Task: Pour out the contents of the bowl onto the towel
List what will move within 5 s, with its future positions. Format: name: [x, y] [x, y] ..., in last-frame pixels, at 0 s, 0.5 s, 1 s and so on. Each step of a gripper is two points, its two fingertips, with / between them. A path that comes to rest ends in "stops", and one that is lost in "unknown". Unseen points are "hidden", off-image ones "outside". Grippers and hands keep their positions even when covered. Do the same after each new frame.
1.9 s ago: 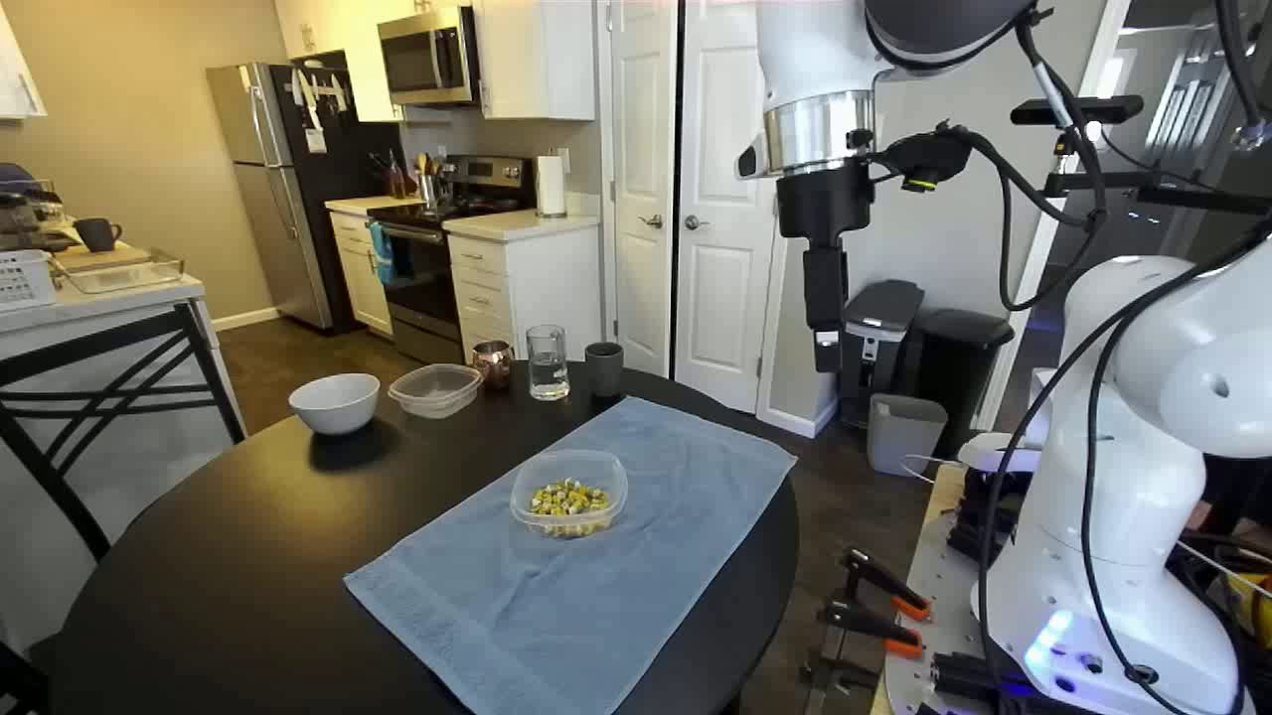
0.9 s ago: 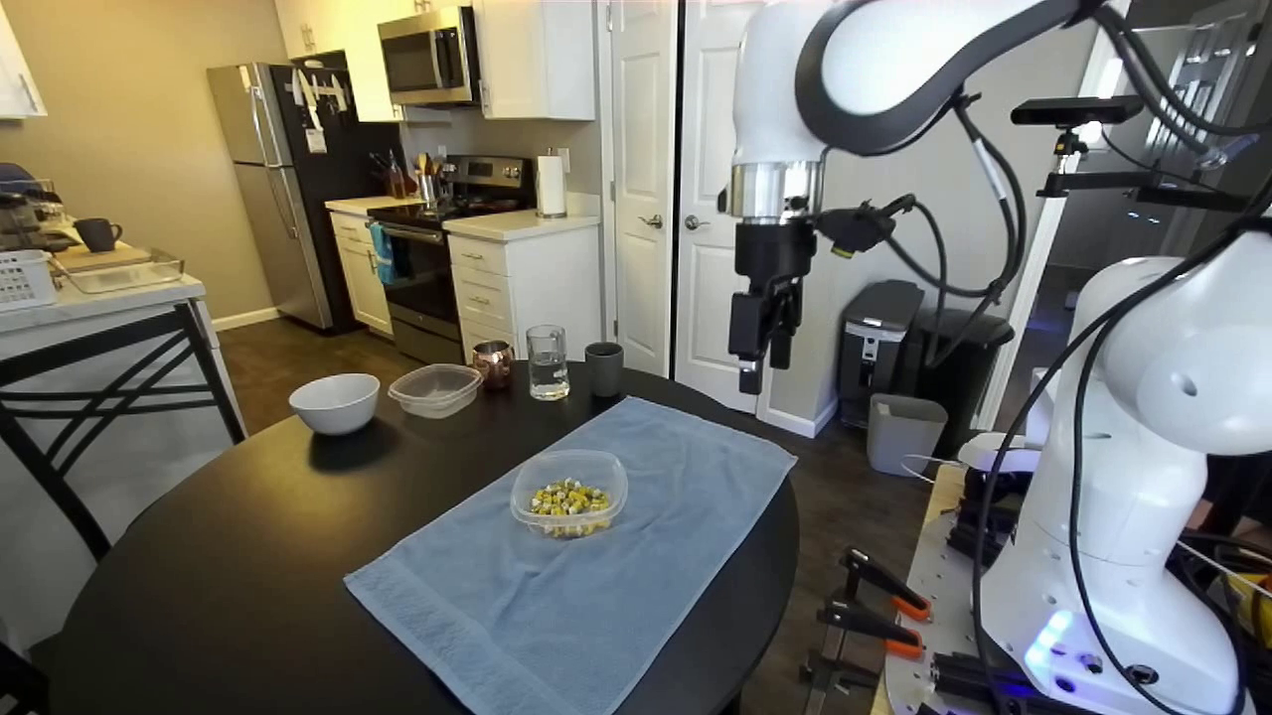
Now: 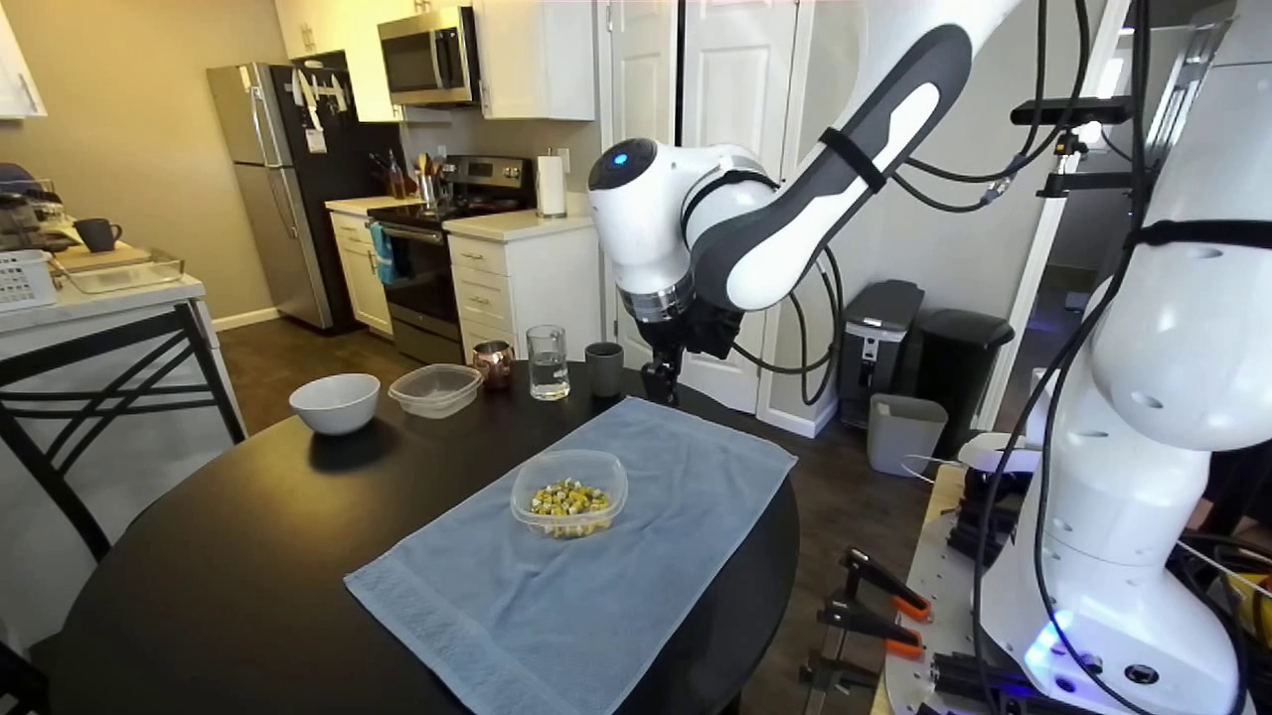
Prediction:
clear plastic bowl: [568, 493] [568, 493] [568, 493] [568, 493] [568, 493] [568, 493] [568, 493] [568, 491] [568, 486] [570, 472] [566, 454]
yellow wrapped candies: [568, 505] [568, 505] [568, 505] [568, 505] [568, 505] [568, 505] [568, 505] [568, 505] [570, 500] [570, 486] [566, 469]
gripper: [693, 353]/[672, 401] [651, 344]/[632, 399] [617, 382]/[597, 439] [596, 412]/[579, 468] [553, 418]/[533, 475] [554, 470]/[531, 529] [591, 478]/[573, 536] [599, 474]/[583, 531] [595, 467]/[583, 524] [609, 444]/[603, 499] [604, 409]/[599, 463]

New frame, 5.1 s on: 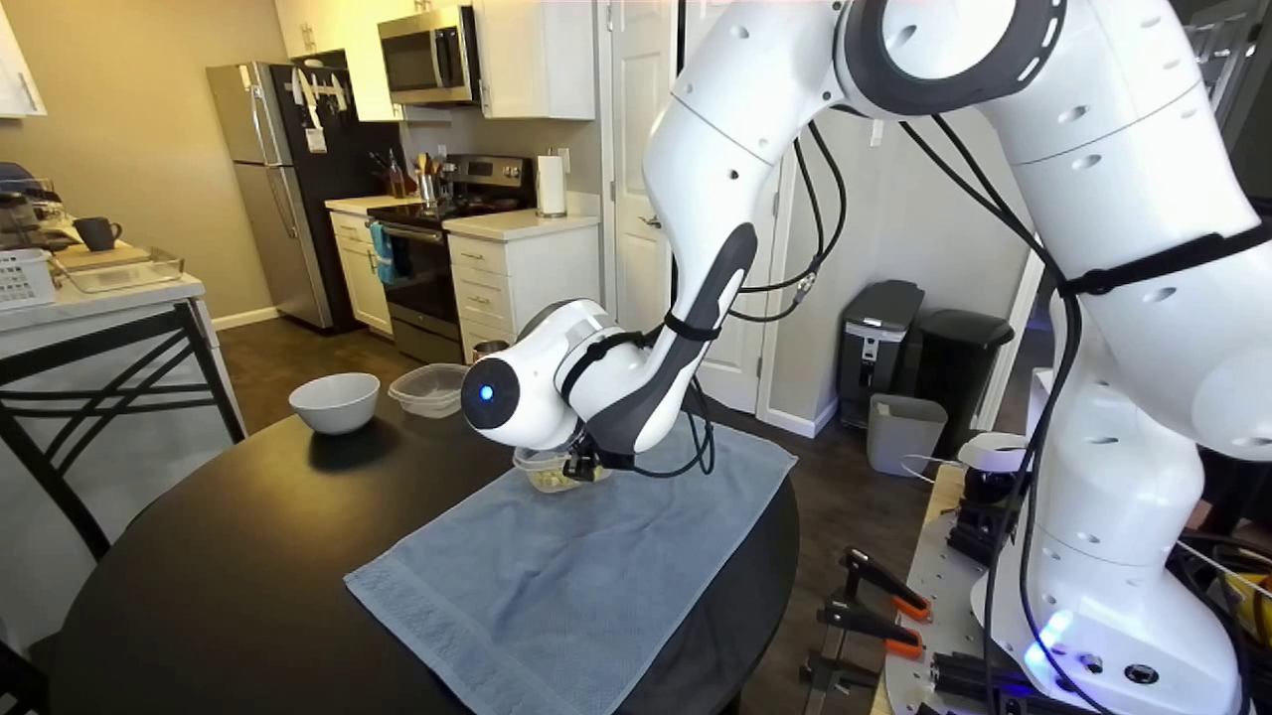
clear plastic bowl: [564, 449] [561, 444] [562, 444] [564, 452] [566, 459] [566, 459] [567, 458] [568, 458] [568, 457] [582, 452] [597, 447]
gripper: [602, 405]/[596, 459] [603, 404]/[591, 452] [597, 424]/[588, 446] [585, 448]/[585, 449] [594, 444]/[589, 457] [584, 440]/[574, 482] [582, 447]/[577, 504] [578, 449]/[576, 500] [564, 470]/[561, 494] [559, 493]/[557, 499] [559, 468]/[555, 471]

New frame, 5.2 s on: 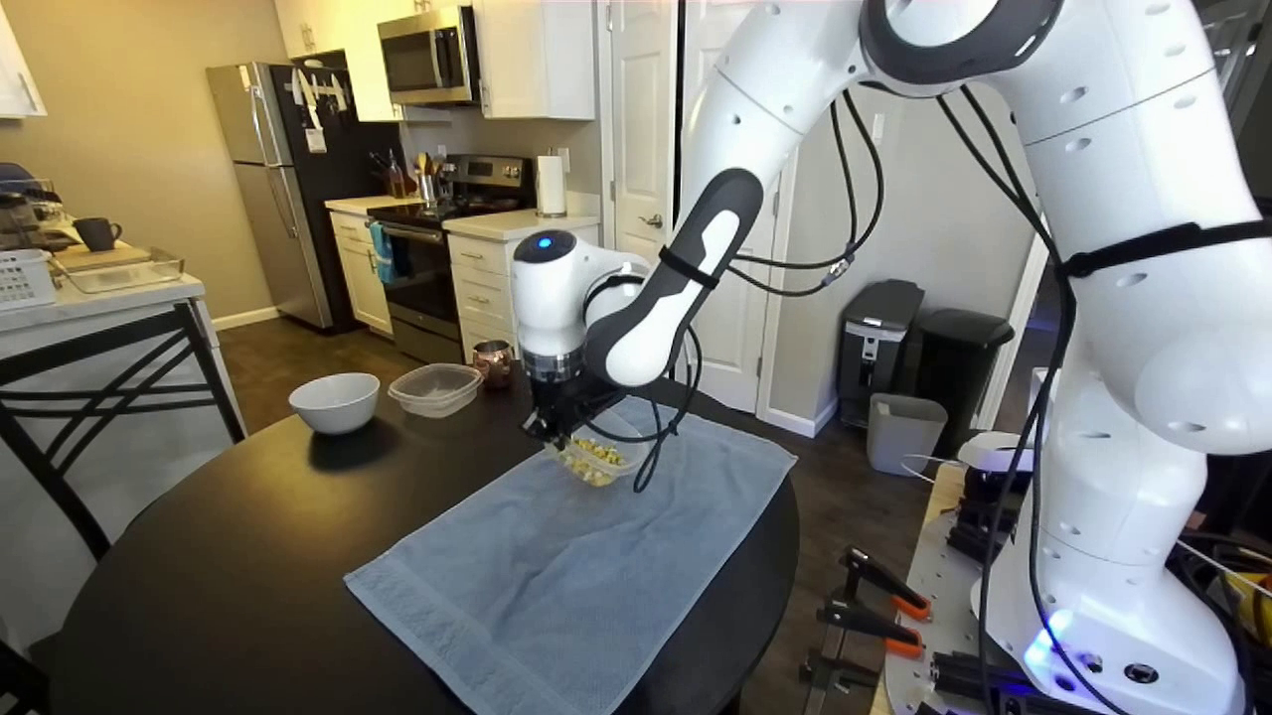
clear plastic bowl: [602, 445] [599, 426] [595, 407] [592, 392] [589, 387] [582, 371] [597, 369] [617, 371] [638, 373] [627, 355] [624, 341]
yellow wrapped candies: [594, 461] [594, 441] [593, 421] [593, 405] [592, 398] [587, 384] [601, 397] [620, 417] [638, 437] [644, 478] [644, 481]
gripper: [564, 443]/[560, 445] [575, 379]/[571, 380] [573, 365]/[568, 365] [551, 365]/[547, 365] [564, 365]/[559, 364] [552, 335]/[548, 334] [545, 342]/[540, 341] [580, 381]/[575, 381] [592, 382]/[588, 383] [586, 372]/[582, 373] [578, 358]/[574, 359]

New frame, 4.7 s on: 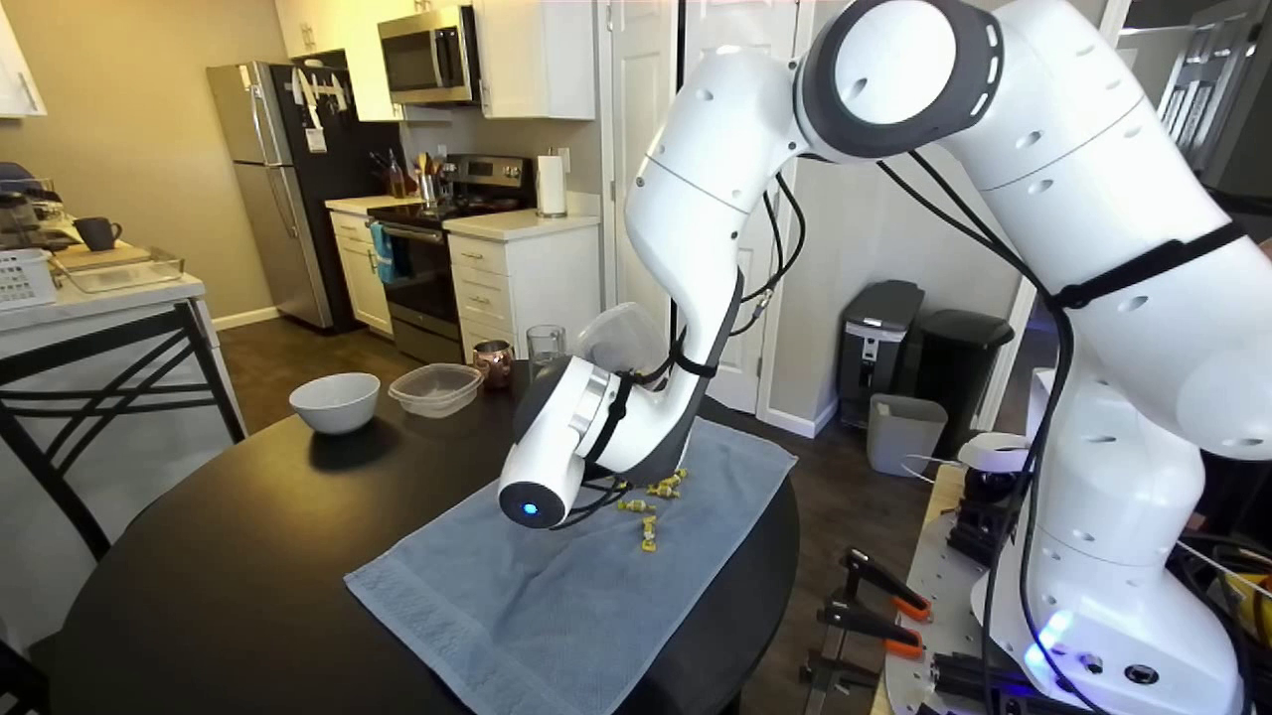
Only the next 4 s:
clear plastic bowl: [624, 350] [624, 337] [632, 344] [640, 351] [635, 339] [636, 328] [643, 342] [655, 382] [666, 406]
gripper: [579, 369]/[575, 370] [579, 355]/[575, 357] [587, 370]/[582, 372] [603, 362]/[599, 363] [590, 345]/[585, 346] [600, 331]/[596, 332] [611, 354]/[607, 355] [615, 391]/[611, 392] [624, 404]/[620, 405]

